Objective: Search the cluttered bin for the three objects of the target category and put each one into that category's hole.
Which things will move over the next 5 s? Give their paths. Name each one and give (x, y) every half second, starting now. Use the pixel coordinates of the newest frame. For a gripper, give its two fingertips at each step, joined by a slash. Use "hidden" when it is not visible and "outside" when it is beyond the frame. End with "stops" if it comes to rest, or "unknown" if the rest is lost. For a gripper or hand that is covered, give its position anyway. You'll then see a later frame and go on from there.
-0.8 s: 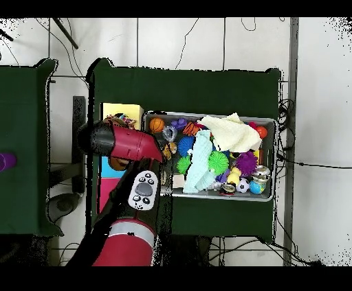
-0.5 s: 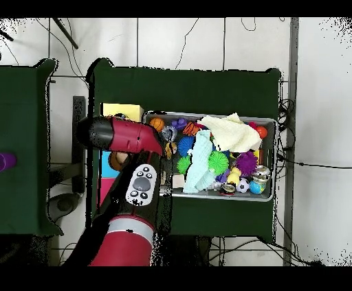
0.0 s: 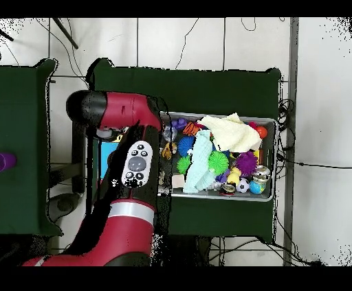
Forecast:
gripper: (124, 131)/(124, 131) (122, 128)/(126, 128) (114, 120)/(124, 121) (109, 117)/(121, 117) (108, 117)/(121, 117) (115, 115)/(115, 115) (115, 110)/(115, 110) (118, 109)/(118, 109) (125, 99)/(125, 99) (128, 101)/(128, 101) (127, 101)/(127, 101)

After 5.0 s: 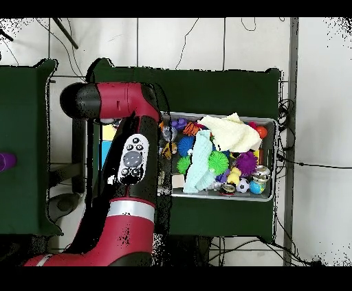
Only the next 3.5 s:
gripper: (127, 101)/(127, 101) (125, 104)/(125, 104) (122, 117)/(122, 117) (122, 119)/(122, 119) (123, 114)/(123, 114) (127, 105)/(127, 105) stops

